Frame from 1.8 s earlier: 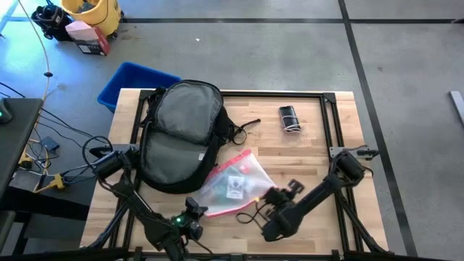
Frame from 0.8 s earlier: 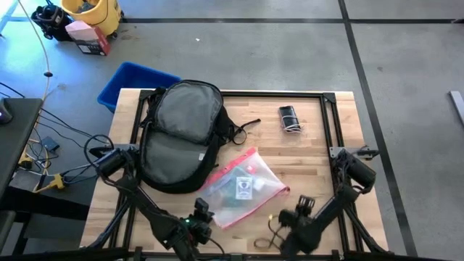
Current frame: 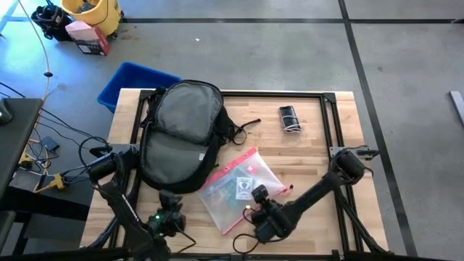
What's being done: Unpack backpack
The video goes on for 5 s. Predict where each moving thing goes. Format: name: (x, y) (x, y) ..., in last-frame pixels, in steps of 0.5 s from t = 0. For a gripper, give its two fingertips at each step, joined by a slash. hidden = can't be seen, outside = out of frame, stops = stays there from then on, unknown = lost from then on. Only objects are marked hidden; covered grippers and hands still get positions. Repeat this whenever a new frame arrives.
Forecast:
black and grey backpack: (183, 136) (183, 136) (183, 136) (183, 136) (183, 136) (183, 136) (183, 136) (187, 139) (202, 154) (202, 160) (205, 162)
translucent pouch with pink trim: (241, 189) (236, 188) (234, 189) (232, 190) (231, 191) (234, 192) (248, 199) (254, 199) (257, 168) (253, 150) (239, 165)
robot's left gripper: (182, 196)/(182, 202) (181, 197)/(181, 202) (179, 196)/(180, 202) (179, 197)/(180, 202) (179, 197)/(180, 202) (171, 199)/(171, 205) (169, 186)/(168, 196) (181, 193)/(181, 197) (225, 207)/(223, 213) (187, 205)/(185, 212) (212, 210)/(210, 217)
robot's right gripper: (263, 204)/(257, 195) (257, 198)/(253, 191) (251, 185)/(251, 185) (254, 200)/(254, 199) (252, 209)/(244, 201) (245, 191)/(245, 190) (258, 191)/(258, 191) (258, 192)/(258, 192) (261, 146)/(261, 146) (258, 135)/(258, 135) (252, 150)/(252, 150)

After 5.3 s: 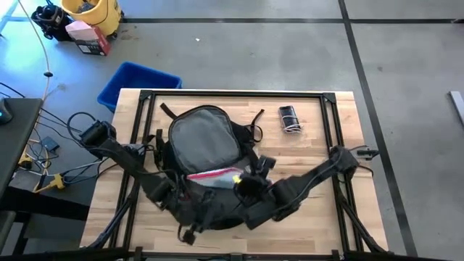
black and grey backpack: (211, 165) (211, 165) (211, 165) (215, 154) (216, 160) (217, 166) (218, 173) (217, 175) (216, 179) stops
translucent pouch with pink trim: (224, 179) (241, 198) (241, 199) (241, 189) (240, 187) (238, 185) (237, 183) (245, 170) (246, 175) (249, 182) (250, 186)
robot's left gripper: (222, 222)/(219, 228) (199, 189)/(197, 196) (204, 159)/(201, 170) (205, 152)/(205, 153) (212, 155)/(212, 155) (211, 160)/(211, 160) (213, 166)/(213, 166) (213, 170)/(213, 170) (212, 178)/(212, 178) (216, 178)/(216, 178) (217, 175)/(217, 175)
robot's right gripper: (245, 172)/(245, 172) (250, 205)/(250, 205) (252, 209)/(252, 209) (251, 207)/(251, 207) (242, 187)/(242, 187) (248, 178)/(248, 178) (237, 186)/(237, 186) (249, 166)/(249, 166) (260, 172)/(260, 172) (253, 182)/(253, 182) (262, 195)/(262, 195)

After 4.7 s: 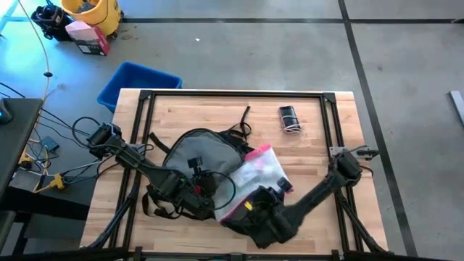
black and grey backpack: (216, 181) (218, 181) (219, 181) (217, 182) (215, 185) (212, 194) (212, 194) (212, 194) (215, 190) (216, 187) (217, 186)
translucent pouch with pink trim: (252, 182) (249, 189) (244, 193) (246, 193) (246, 195) (240, 202) (245, 201) (243, 199) (233, 195) (228, 192) (226, 191)
robot's left gripper: (216, 176)/(216, 176) (217, 174)/(217, 174) (216, 175)/(216, 175) (216, 175)/(216, 175) (208, 186)/(208, 186) (205, 195)/(205, 195) (205, 190)/(205, 190) (206, 188)/(206, 188) (219, 193)/(219, 193) (214, 184)/(214, 184) (220, 183)/(220, 183)
robot's right gripper: (260, 186)/(260, 186) (258, 198)/(258, 198) (251, 215)/(252, 208) (217, 241)/(216, 231) (216, 198)/(216, 196) (201, 202)/(201, 202) (224, 227)/(223, 216) (250, 204)/(252, 197) (215, 191)/(217, 185) (232, 202)/(234, 195) (220, 194)/(222, 188)

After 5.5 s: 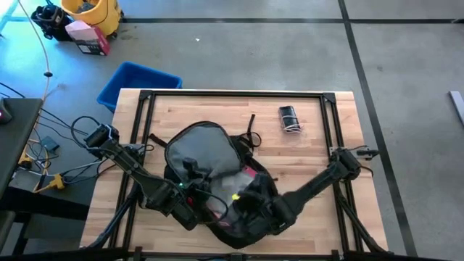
black power bank: (289, 119) (289, 119) (289, 119) (289, 119) (290, 120) (291, 124) (293, 130) (293, 130) (293, 130) stops
white charging cable: (292, 125) (292, 125) (292, 125) (292, 125) (293, 126) (295, 131) (297, 137) (297, 136) (297, 136) (297, 136) (295, 142)
robot's right gripper: (239, 192)/(241, 186) (272, 138)/(280, 130) (281, 117)/(297, 111) (282, 116)/(297, 110) (282, 122)/(296, 118) (288, 123)/(293, 121) (277, 133)/(277, 133) (277, 119)/(289, 113) (280, 126)/(293, 120) (282, 130)/(295, 124) (279, 133)/(291, 126)

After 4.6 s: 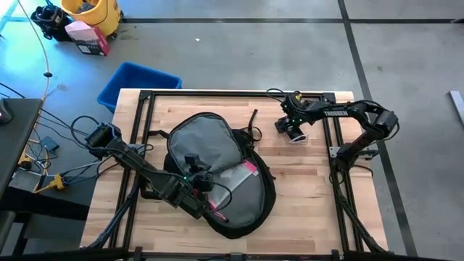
black and grey backpack: (219, 175) (219, 175) (219, 175) (216, 172) (212, 169) (209, 169) (210, 172) (211, 174) stops
translucent pouch with pink trim: (223, 182) (223, 182) (223, 182) (220, 180) (215, 177) (212, 178) (212, 180) stops
black power bank: (293, 130) (291, 134) (273, 139) (252, 162) (239, 178) (233, 185) (232, 190) (233, 194) stops
white charging cable: (297, 136) (294, 143) (279, 150) (268, 165) (277, 166) (279, 166) (277, 162) (276, 160) (297, 162) (319, 159) (320, 159)
robot's left gripper: (212, 167)/(212, 167) (211, 167)/(211, 167) (211, 167)/(211, 167) (207, 162)/(207, 163) (200, 155)/(200, 155) (199, 158)/(199, 158) (200, 157)/(200, 157) (199, 158)/(199, 158) (198, 161)/(198, 161) stops
robot's right gripper: (283, 130)/(295, 125) (276, 132)/(287, 124) (254, 137)/(262, 125) (237, 165)/(240, 148) (221, 174)/(220, 155) (222, 190)/(217, 174) (222, 203)/(214, 184) (245, 188)/(241, 168) (280, 170)/(279, 154) (281, 164)/(284, 148) (315, 159)/(323, 145)

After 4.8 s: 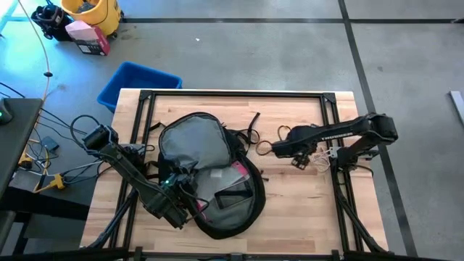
black power bank: (234, 195) (234, 195) (234, 195) (234, 195) (234, 195) (234, 195) (234, 195) (234, 198) (234, 204) (232, 207) (230, 209)
white charging cable: (320, 159) (321, 159) (321, 159) (299, 154) (289, 151) (286, 150) (282, 149) (264, 159) (225, 186) (225, 193) (225, 200)
robot's right gripper: (307, 155)/(315, 141) (316, 157)/(324, 146) (314, 159)/(317, 156) (289, 155)/(289, 155) (278, 149)/(278, 149) (270, 157)/(278, 150) (274, 160)/(276, 158) (248, 159)/(248, 159) (223, 192)/(223, 192) (213, 199)/(213, 192) (229, 218)/(229, 202)

